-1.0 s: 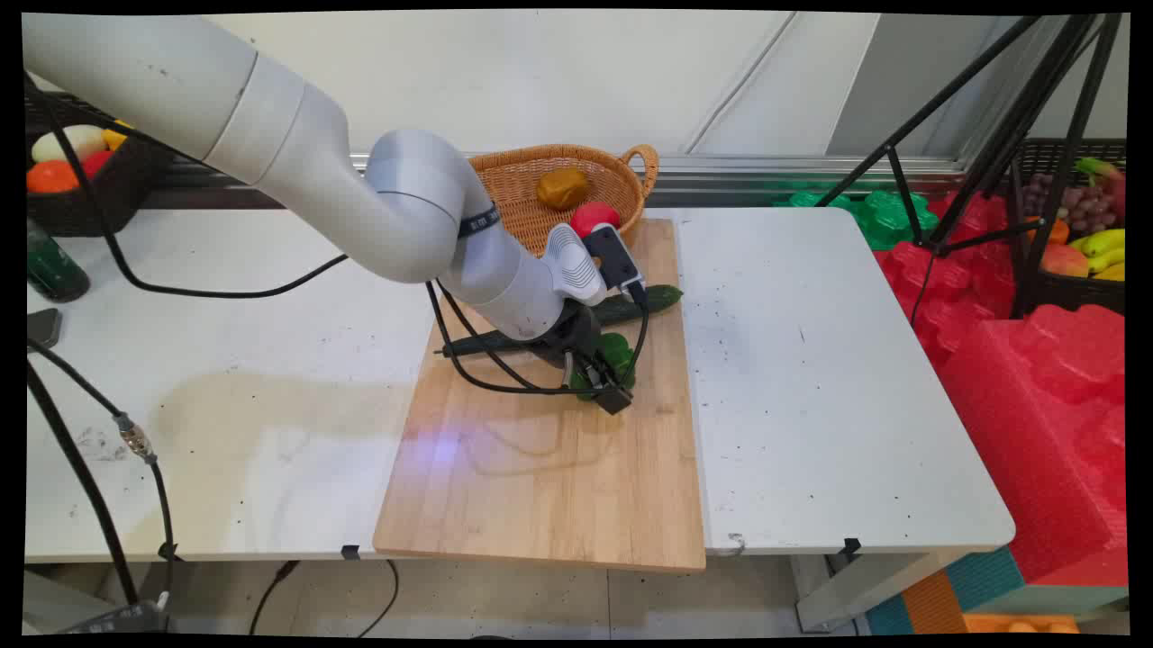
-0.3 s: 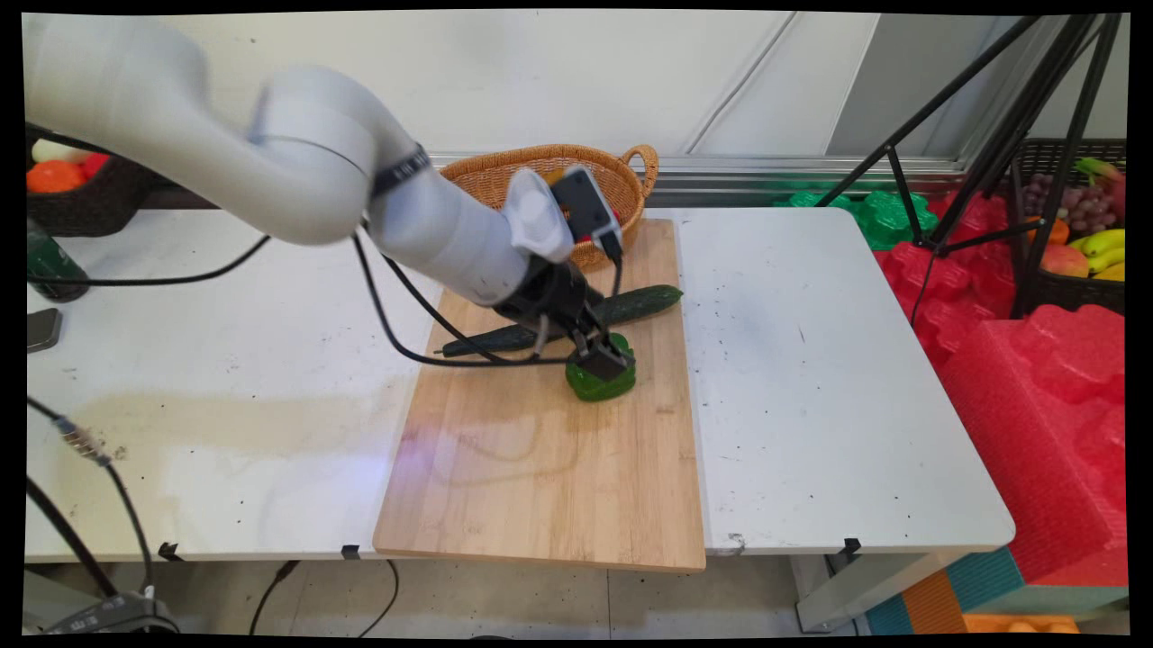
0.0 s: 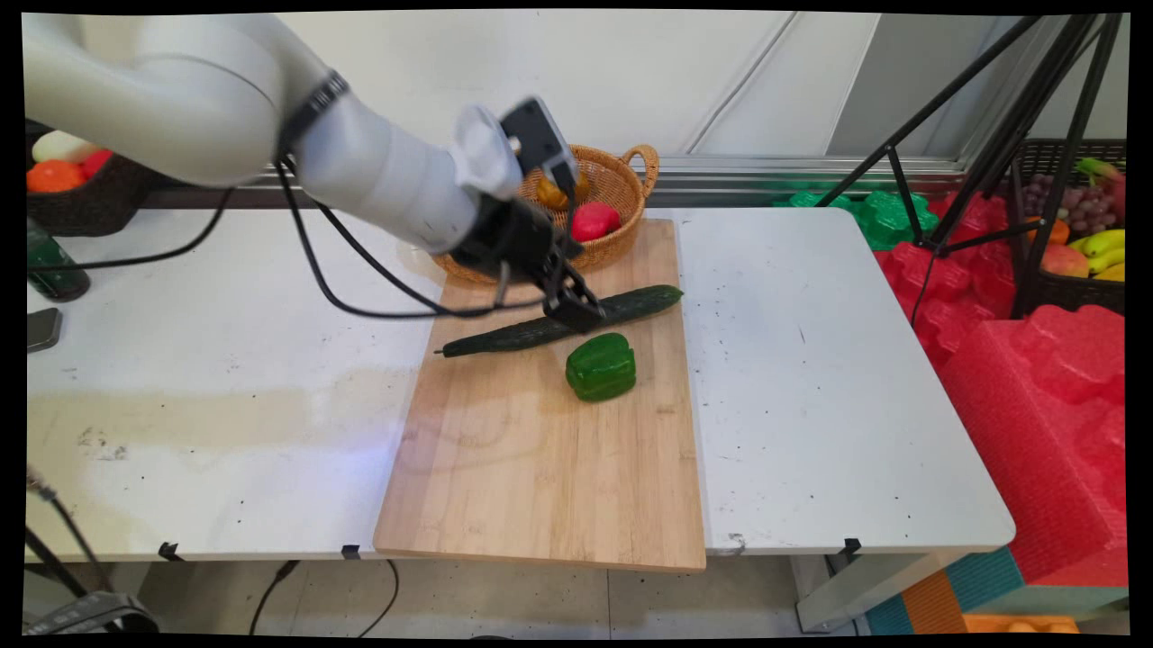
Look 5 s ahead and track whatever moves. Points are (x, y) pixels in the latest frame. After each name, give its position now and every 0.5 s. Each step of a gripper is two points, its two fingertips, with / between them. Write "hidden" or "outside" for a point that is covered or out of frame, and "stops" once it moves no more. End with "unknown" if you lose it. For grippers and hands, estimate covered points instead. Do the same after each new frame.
brown potato: (562, 187) (562, 187) (562, 187) (562, 187) (562, 187) (562, 187) (562, 187) (562, 184) (557, 167) (548, 164) (536, 206)
robot gripper: (591, 322)/(564, 277) (569, 228)/(541, 188) (548, 162)/(526, 131) (540, 153)/(518, 124) (557, 173)/(535, 146) (570, 190)/(548, 163) (575, 198)/(551, 171) (569, 190)/(555, 172) (566, 173)/(550, 155) (555, 179)/(539, 153) (537, 228)/(521, 196)

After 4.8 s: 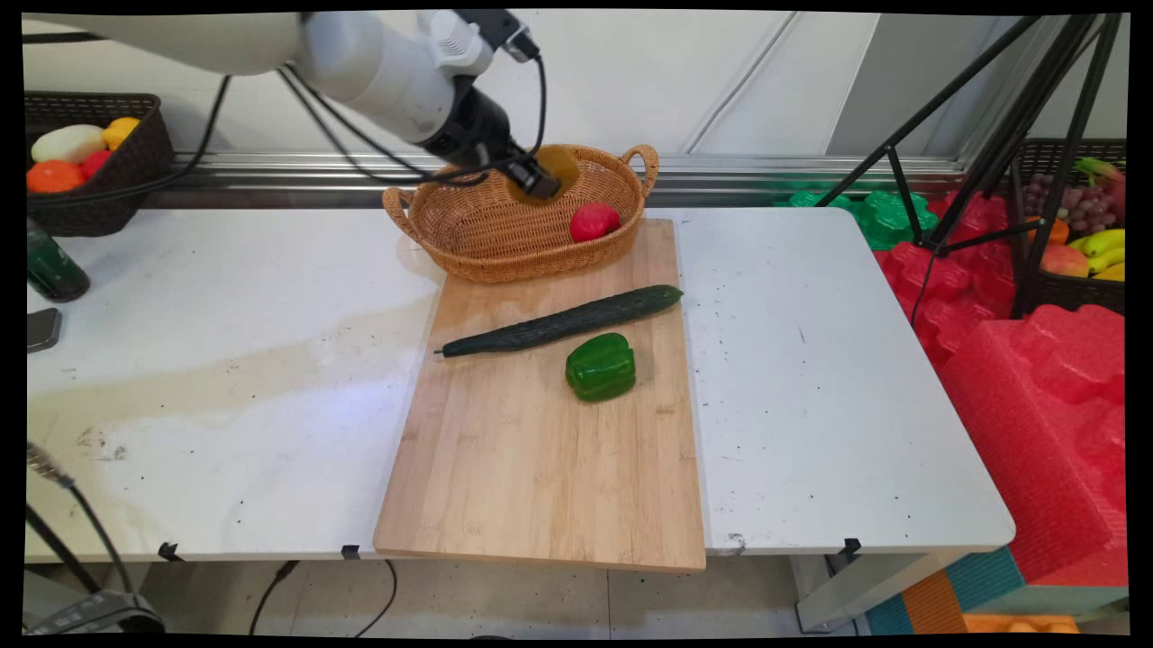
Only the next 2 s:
brown potato: (542, 175) (526, 255) (494, 360) (476, 428) (477, 452)
robot gripper: (546, 194)/(530, 166) (522, 281)/(508, 244) (485, 387)/(474, 344) (470, 455)/(458, 410) (474, 475)/(463, 430)

